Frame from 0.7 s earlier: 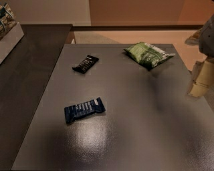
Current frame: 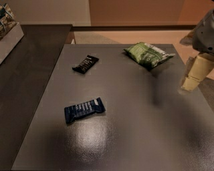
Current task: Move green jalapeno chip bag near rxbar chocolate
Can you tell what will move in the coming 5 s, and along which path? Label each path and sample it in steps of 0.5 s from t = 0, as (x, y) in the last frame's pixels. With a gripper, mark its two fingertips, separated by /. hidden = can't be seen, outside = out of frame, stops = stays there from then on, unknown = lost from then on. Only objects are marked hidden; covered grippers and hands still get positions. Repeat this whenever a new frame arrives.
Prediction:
green jalapeno chip bag: (148, 55) (148, 55) (148, 55) (148, 55) (148, 55) (148, 55) (148, 55) (147, 54) (146, 53) (145, 51) (134, 52)
robot gripper with tan fingers: (182, 92)/(181, 42) (170, 83)/(175, 41) (161, 75)/(173, 40) (155, 69)/(170, 41) (151, 67)/(165, 44) (148, 66)/(161, 47) (146, 66)/(158, 49) (146, 65)/(155, 52) (148, 63)/(154, 54) (149, 59)/(152, 54) (139, 59)/(142, 54)

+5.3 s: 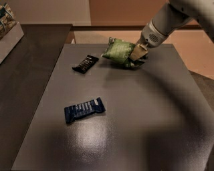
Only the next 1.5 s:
green jalapeno chip bag: (125, 53) (113, 55) (105, 55) (104, 58)
robot gripper with tan fingers: (131, 59)/(134, 54) (119, 61)/(122, 55) (112, 60)/(114, 55) (110, 62)/(113, 52)

